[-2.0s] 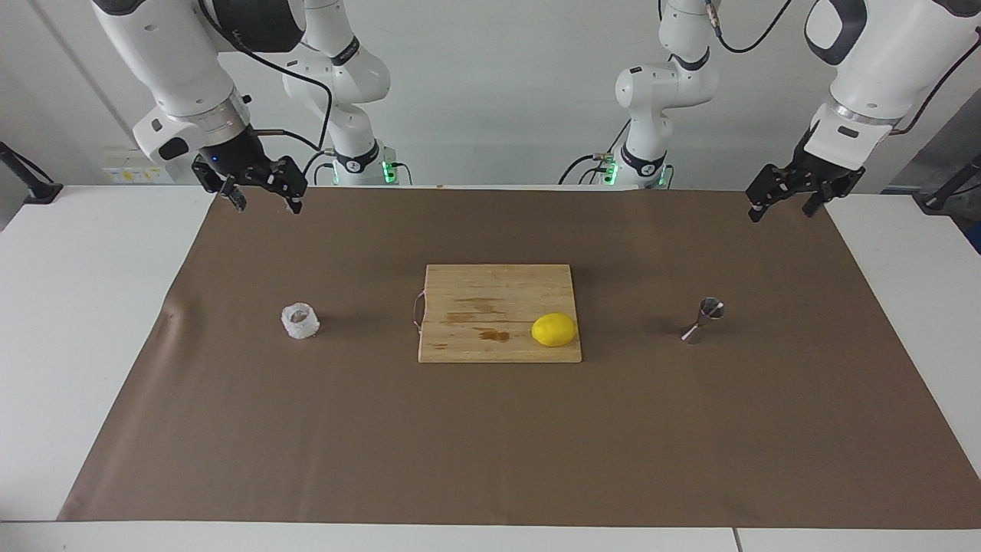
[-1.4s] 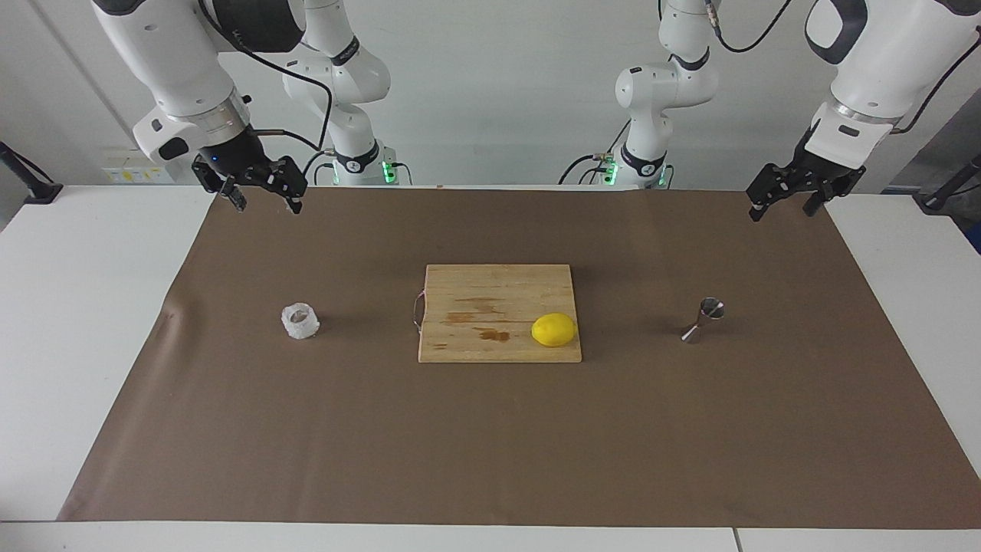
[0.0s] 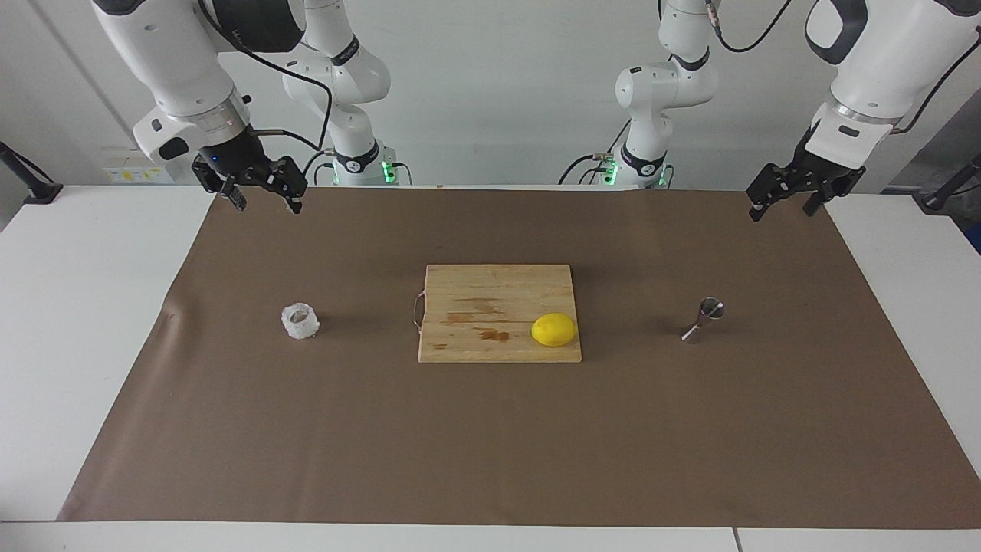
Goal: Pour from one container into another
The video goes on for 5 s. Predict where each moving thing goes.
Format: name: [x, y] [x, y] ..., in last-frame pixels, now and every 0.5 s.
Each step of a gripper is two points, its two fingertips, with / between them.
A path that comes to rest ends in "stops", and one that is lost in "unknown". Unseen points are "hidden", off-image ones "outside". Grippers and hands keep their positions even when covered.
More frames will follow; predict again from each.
robot's left gripper: [758, 216]/[808, 211] [757, 216]/[807, 212] [747, 232]/[788, 228] [727, 262]/[746, 248] [717, 286]/[720, 257] [724, 304]/[717, 268] [727, 314]/[717, 275] [728, 317]/[717, 278] [725, 320]/[714, 283] [718, 326]/[707, 289] [715, 326]/[706, 290]

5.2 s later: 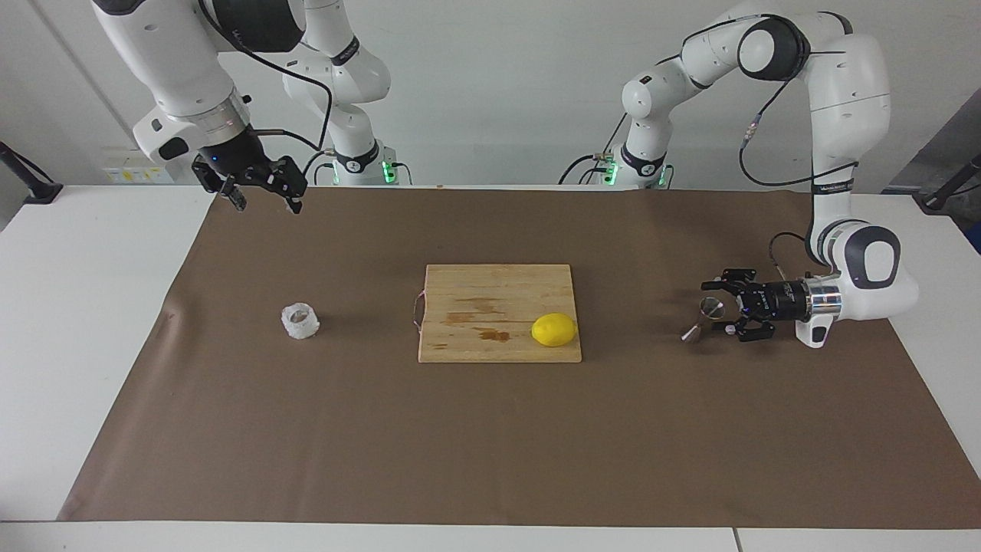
metal jigger: [702, 320] [702, 320] [702, 320] [701, 320] [700, 318] [693, 316] [657, 310] [587, 304] [501, 304] [464, 304] [455, 305]
robot's left gripper: [714, 326]/[704, 290] [713, 327]/[703, 290] [712, 326]/[702, 290] [710, 325]/[702, 291] [704, 318]/[699, 298] [699, 317]/[694, 297] [669, 308]/[665, 286] [589, 299]/[588, 276] [490, 304]/[490, 281] [459, 308]/[457, 285] [447, 308]/[444, 286]

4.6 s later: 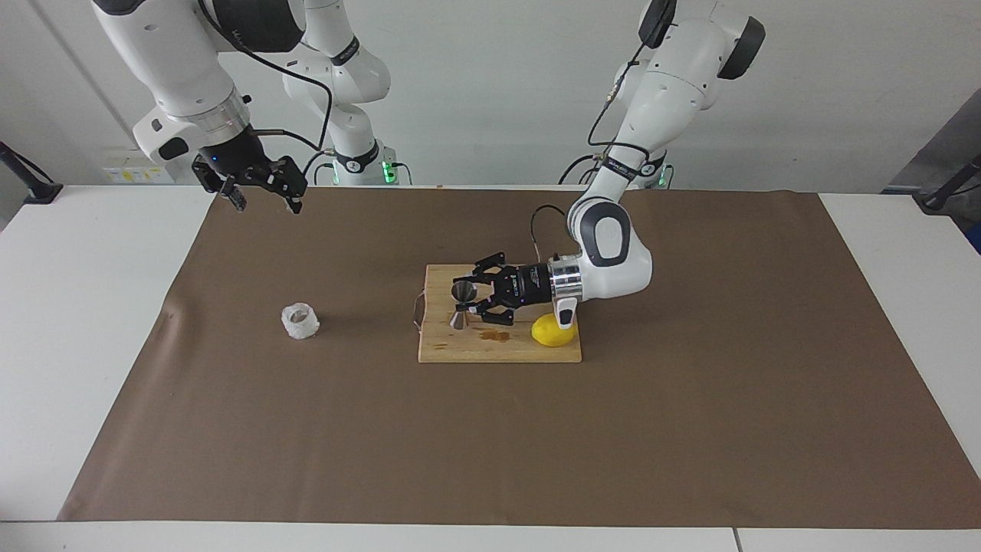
robot's left gripper: [457, 308]/[455, 286] [446, 308]/[444, 287] [442, 308]/[439, 287] [443, 310]/[441, 289] [446, 315]/[443, 287] [456, 324]/[452, 286] [487, 330]/[488, 298] [529, 324]/[540, 301] [561, 322]/[585, 305] [600, 318]/[640, 310] [661, 310]/[709, 310]
robot's right gripper: [245, 206]/[297, 209] [245, 206]/[297, 209] [245, 206]/[297, 209] [245, 206]/[297, 209] [243, 206]/[295, 209] [244, 206]/[296, 209] [241, 225]/[294, 215] [236, 261]/[280, 231] [254, 299]/[280, 263] [267, 329]/[289, 294] [284, 334]/[303, 300]

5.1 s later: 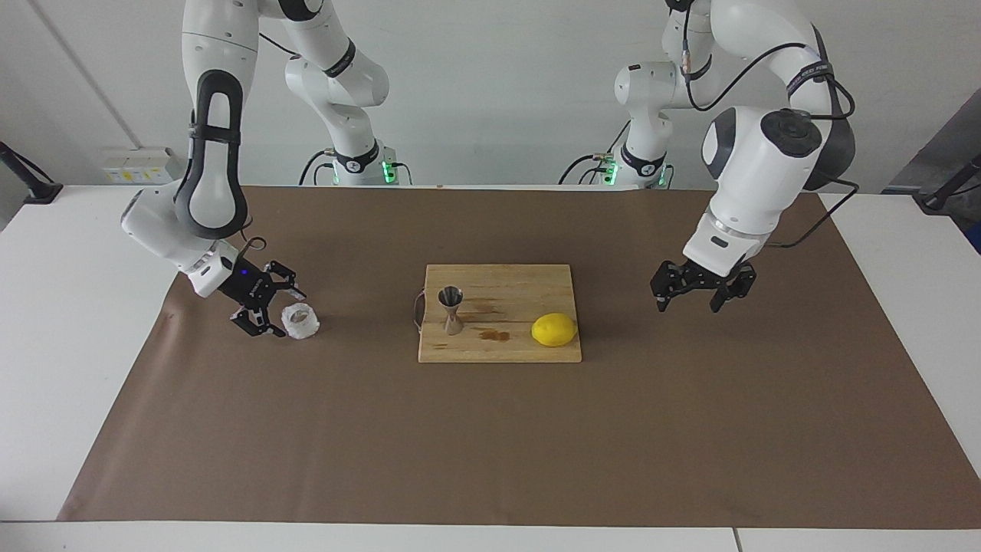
small clear cup: [300, 320] [302, 320] [303, 319] [305, 319] [312, 320] [332, 314] [366, 305] [398, 298] [418, 295] [425, 296] [426, 297]
robot's left gripper: [665, 306]/[714, 306] [702, 257]/[753, 254] [746, 233]/[799, 232] [747, 222]/[801, 221] [743, 211]/[796, 210] [739, 211]/[792, 210] [739, 211]/[792, 210] [742, 211]/[795, 210] stops
robot's right gripper: [285, 335]/[304, 301] [292, 338]/[310, 304] [304, 333]/[314, 314] [306, 333]/[316, 314] [314, 336]/[323, 317] [332, 330]/[342, 309] [368, 323]/[377, 301] [397, 316]/[404, 294] [417, 311]/[421, 290] [422, 312]/[425, 292] [426, 312]/[427, 294]

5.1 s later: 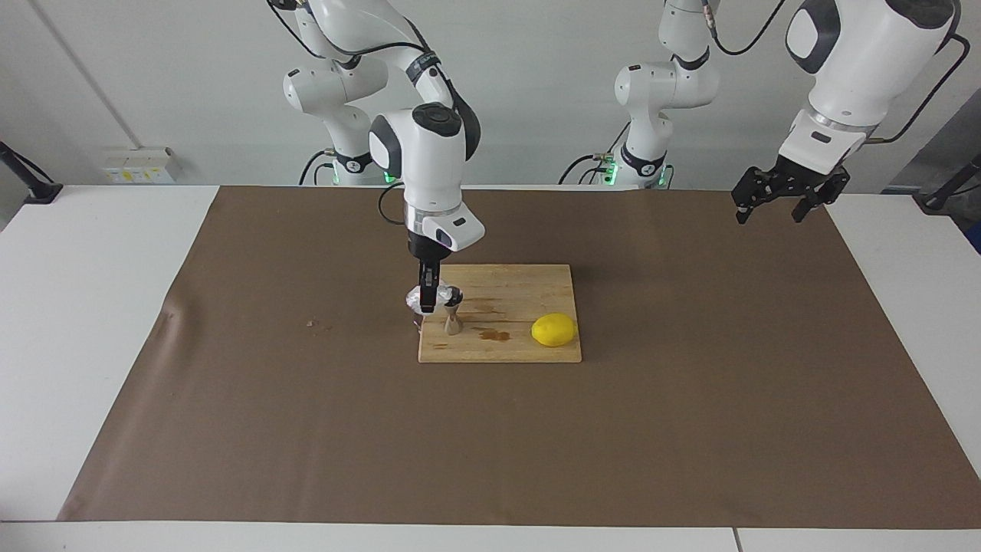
small clear cup: [426, 297] [426, 296] [426, 296] [426, 295] [425, 295] [425, 294] [425, 294] [411, 296] [386, 302] [360, 308] [342, 315]
robot's right gripper: [427, 311]/[428, 293] [426, 309]/[427, 292] [427, 310]/[427, 294] [425, 310]/[423, 295] [424, 307]/[422, 293] [425, 307]/[423, 293] [426, 306]/[425, 292] [421, 306]/[424, 292] [405, 311]/[411, 294] [358, 323]/[367, 303] [332, 332]/[342, 311]

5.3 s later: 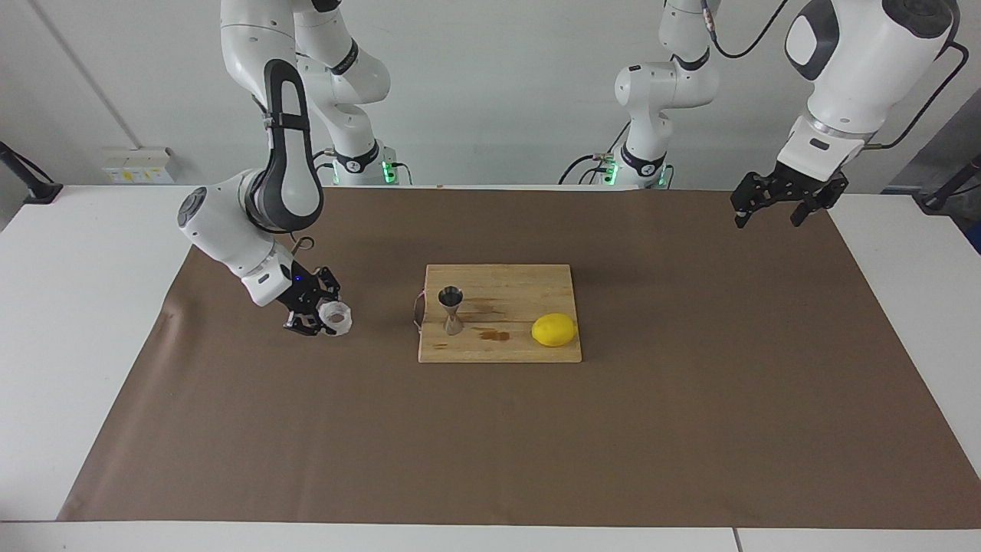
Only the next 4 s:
robot's right gripper: [334, 333]/[344, 313] [339, 334]/[351, 310] [332, 338]/[349, 302] [310, 326]/[337, 291] [264, 302]/[309, 272] [235, 262]/[290, 253] [255, 231]/[307, 234] stops

